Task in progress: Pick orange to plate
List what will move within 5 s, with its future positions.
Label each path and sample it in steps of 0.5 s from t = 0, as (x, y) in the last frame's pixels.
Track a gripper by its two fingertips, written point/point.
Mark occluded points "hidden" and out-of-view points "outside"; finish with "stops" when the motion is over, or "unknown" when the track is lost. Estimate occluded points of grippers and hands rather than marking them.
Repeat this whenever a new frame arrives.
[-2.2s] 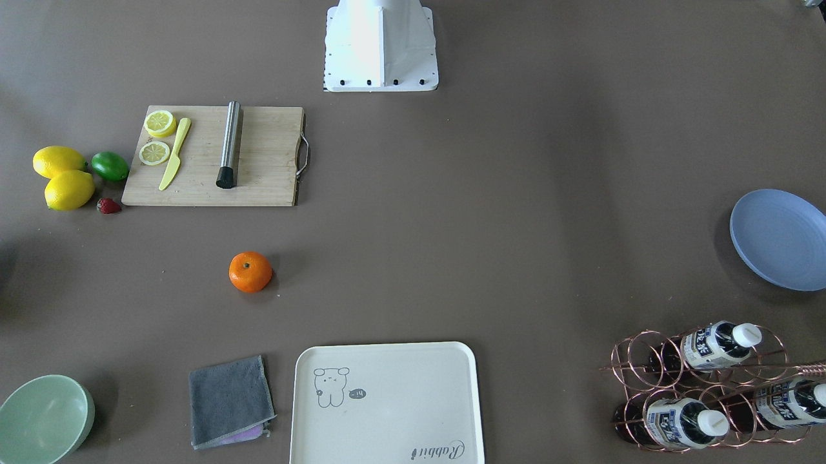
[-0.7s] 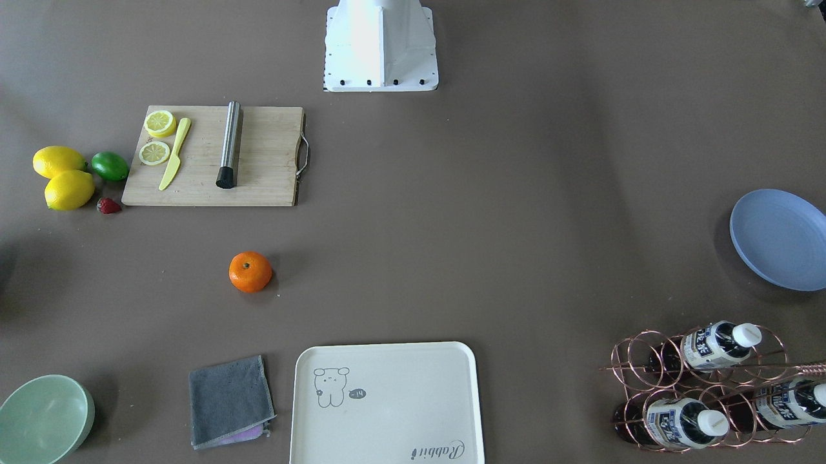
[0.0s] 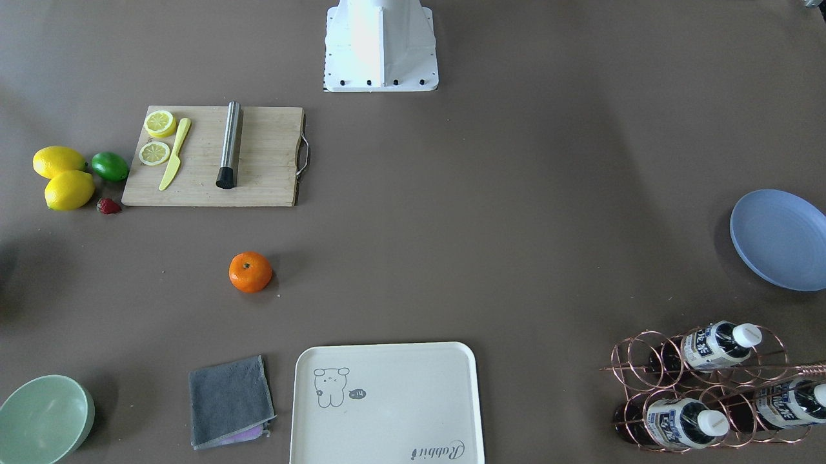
blue plate: (785, 240) (785, 240) (785, 240) (785, 240) (785, 240) (782, 244) (776, 250) (771, 257) (696, 251) (611, 243) (527, 235)
robot's left gripper: outside outside outside outside outside/(811, 238) outside/(807, 241) outside/(811, 243) (824, 252)/(820, 252) (786, 247)/(784, 247) (662, 224)/(660, 225) (539, 216)/(538, 216)
robot's right gripper: outside outside (14, 200)/outside (85, 209)/(33, 221) (116, 212)/(63, 224) (121, 212)/(68, 222) (123, 207)/(69, 217) (135, 203)/(83, 212) (193, 210)/(142, 217) (230, 238)/(180, 246) (253, 262)/(205, 270)

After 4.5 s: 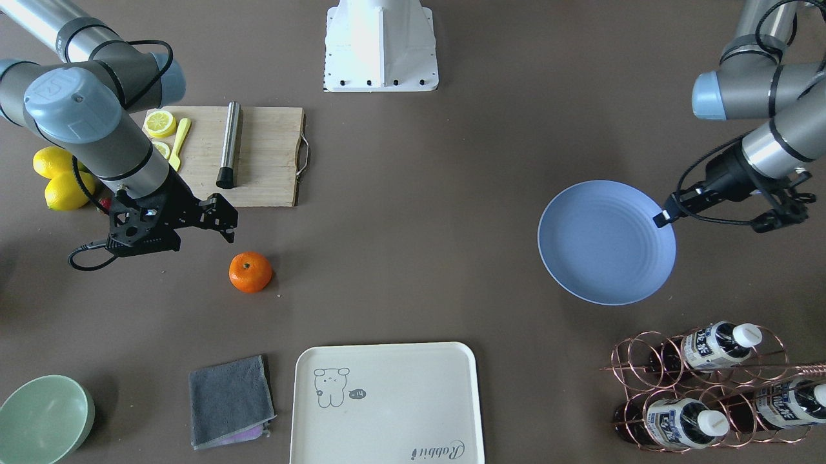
orange: (250, 272) (250, 272) (250, 272) (250, 272) (250, 272) (257, 267) (276, 254) (294, 241) (325, 227) (363, 213) (396, 201)
blue plate: (607, 242) (523, 234) (445, 226) (429, 220) (412, 213) (400, 208) (398, 208) stops
robot's left gripper: (655, 224)/(653, 224) (535, 215)/(533, 216) (491, 207)/(489, 208) (476, 202)/(474, 203) (457, 195)/(455, 196) (443, 189)/(441, 189) (438, 185)/(434, 186) (468, 181)/(437, 188) (570, 200)/(535, 204) (616, 208)/(579, 211) (616, 210)/(580, 213)
robot's right gripper: (231, 240)/(181, 248) (255, 263)/(206, 271) (268, 265)/(220, 273) (272, 268)/(224, 276) (272, 270)/(225, 277) (273, 270)/(226, 277) (275, 271)/(232, 277) (295, 259)/(257, 265) (370, 191)/(331, 195) (417, 191)/(381, 192) (414, 204)/(379, 205)

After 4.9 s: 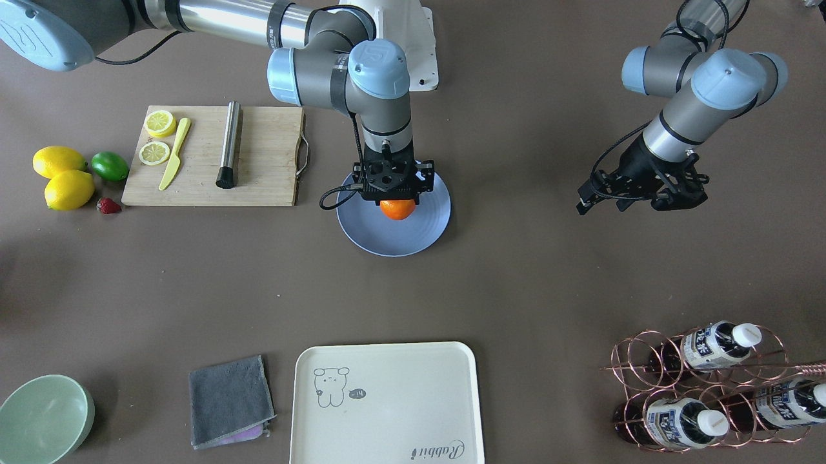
robot's left gripper: (616, 210)/(580, 213) (616, 210)/(579, 214) (616, 211)/(579, 214) (640, 213)/(604, 218) (753, 212)/(711, 213) outside/(789, 190) outside/(800, 179) outside/(806, 170) outside/(812, 181) outside/(818, 181) outside/(820, 191)
robot's right gripper: (415, 203)/(380, 204) (407, 205)/(372, 206) (410, 200)/(370, 201) (373, 200)/(327, 203) (189, 235)/(131, 244) outside outside outside outside outside outside

